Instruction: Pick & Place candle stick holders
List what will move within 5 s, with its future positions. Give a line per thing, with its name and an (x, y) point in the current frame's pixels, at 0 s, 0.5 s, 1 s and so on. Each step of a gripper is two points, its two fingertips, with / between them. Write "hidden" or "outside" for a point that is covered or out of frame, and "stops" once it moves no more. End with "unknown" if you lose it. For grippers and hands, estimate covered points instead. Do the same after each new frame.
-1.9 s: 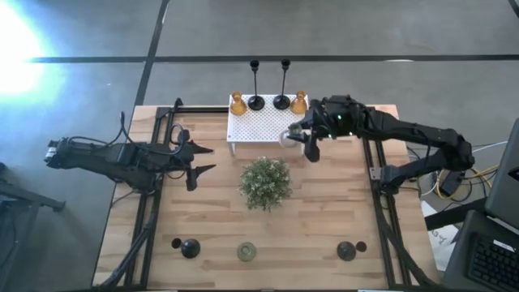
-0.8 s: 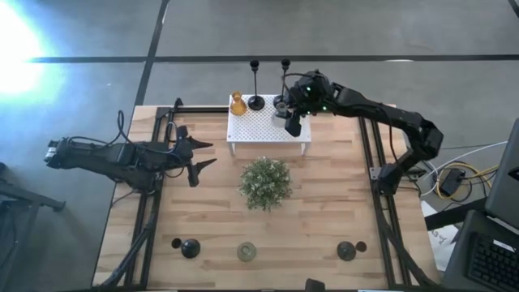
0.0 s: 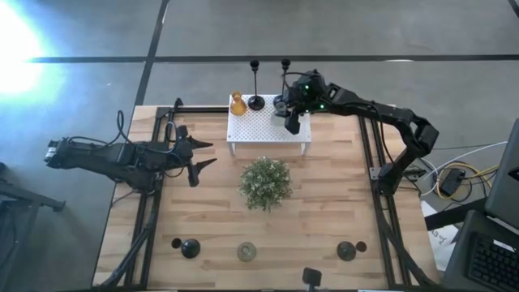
robot's left gripper: (213, 144)/(216, 157) (213, 144)/(216, 157) (213, 144)/(216, 157) (213, 144)/(216, 157) (213, 144)/(216, 157) (213, 144)/(216, 157) (213, 144)/(216, 157) (213, 144)/(216, 157) (223, 169)/(221, 182) (232, 206)/(226, 218) (237, 232)/(229, 242)
robot's right gripper: (275, 113)/(277, 108) (276, 114)/(277, 109) (275, 115)/(277, 110) (276, 118)/(276, 113) (275, 119)/(277, 111) (275, 118)/(276, 109) (277, 115)/(281, 102) (287, 116)/(290, 100) (307, 138)/(306, 123) (308, 139)/(307, 125) (307, 133)/(308, 119)

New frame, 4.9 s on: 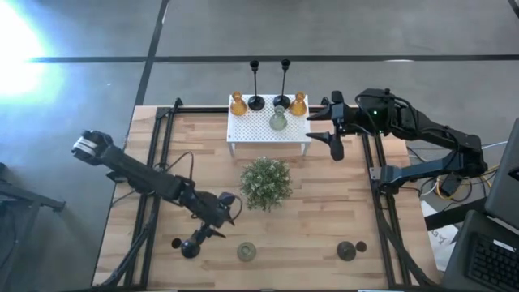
green glass candle holder: (247, 251) (247, 251) (247, 251) (247, 251) (247, 252) (244, 251) (242, 216) (242, 159) (246, 130) (253, 119) (258, 113)
robot's left gripper: (235, 227)/(227, 238) (244, 242)/(235, 253) (250, 245)/(241, 255) (251, 246)/(242, 256) (253, 253)/(245, 262) (253, 256)/(247, 262) (247, 236)/(240, 244) (246, 151)/(247, 160) (250, 111)/(253, 118) (260, 104)/(264, 110) (261, 102)/(266, 107)
robot's right gripper: (307, 134)/(308, 120) (307, 127)/(310, 114) (320, 104)/(328, 93) (332, 115)/(341, 107) stops

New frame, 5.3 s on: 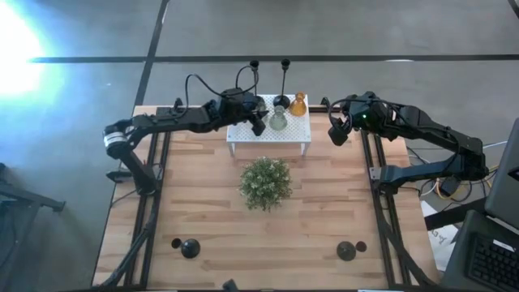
robot's left gripper: (264, 102)/(268, 108) (265, 105)/(269, 111) (262, 104)/(270, 115) (250, 96)/(260, 110) (216, 97)/(224, 113) (197, 121)/(200, 141) (195, 155)/(194, 172) (190, 168)/(186, 183) (189, 175)/(184, 189) (190, 189)/(182, 203) (180, 211)/(170, 222)
robot's right gripper: (331, 118)/(340, 110) (331, 118)/(340, 110) (331, 118)/(340, 110) (331, 119)/(340, 110) (326, 130)/(332, 119) (322, 153)/(323, 142) (325, 157)/(326, 145) (332, 151)/(332, 139) (340, 143)/(344, 132) (344, 132)/(351, 124) (344, 132)/(351, 124)

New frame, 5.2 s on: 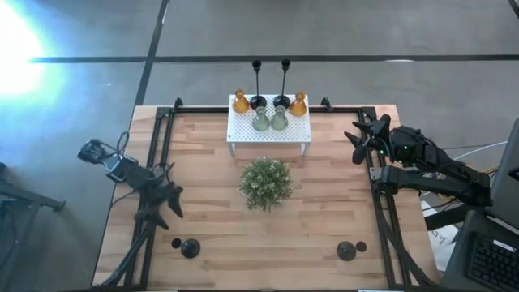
short black candlestick holder: (187, 247) (187, 247) (187, 247) (187, 247) (187, 247) (187, 247) (187, 247) (187, 247) (187, 247) (190, 244) (197, 236)
robot's left gripper: (181, 219)/(168, 229) (187, 222)/(174, 236) (194, 222)/(182, 237) (192, 234)/(177, 249) (194, 237)/(178, 252) (195, 241)/(180, 256) (195, 243)/(182, 256) (191, 247)/(183, 254) (188, 249)/(185, 252) (193, 245)/(192, 246) (197, 240)/(197, 240)

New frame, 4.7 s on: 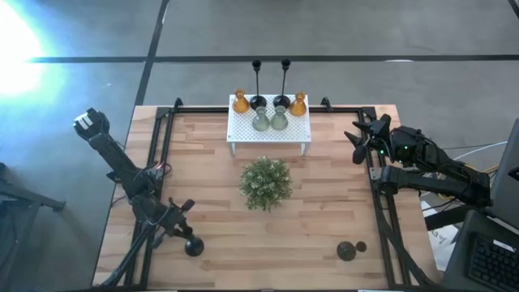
short black candlestick holder: (192, 242) (200, 233) (204, 197) (204, 144) (224, 128) (235, 120) (238, 118) (238, 120) stops
robot's left gripper: (194, 243)/(194, 243) (201, 234)/(201, 234) (206, 201)/(206, 201) (210, 144)/(210, 145) (225, 121)/(225, 121) (240, 109)/(240, 109) (240, 109)/(240, 109) (239, 111)/(239, 112) stops

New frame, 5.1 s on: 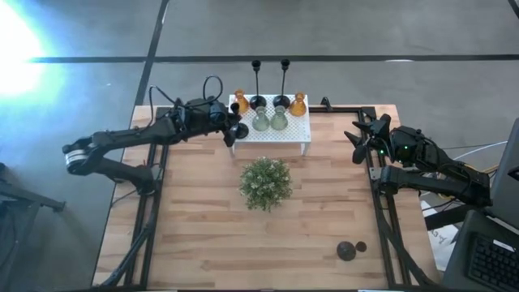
robot's left gripper: (241, 114)/(241, 115) (240, 114)/(242, 116) (231, 113)/(236, 122) (212, 139)/(212, 150) (205, 145)/(207, 155) (207, 149)/(209, 158) stops
robot's right gripper: (344, 132)/(351, 124) (344, 132)/(351, 124) (344, 132)/(351, 124) (344, 132)/(351, 124) (344, 132)/(351, 124) (344, 131)/(351, 122) (339, 119)/(345, 109) (322, 170)/(319, 158) (342, 191)/(342, 181) (364, 208)/(367, 199) (382, 228)/(386, 219)

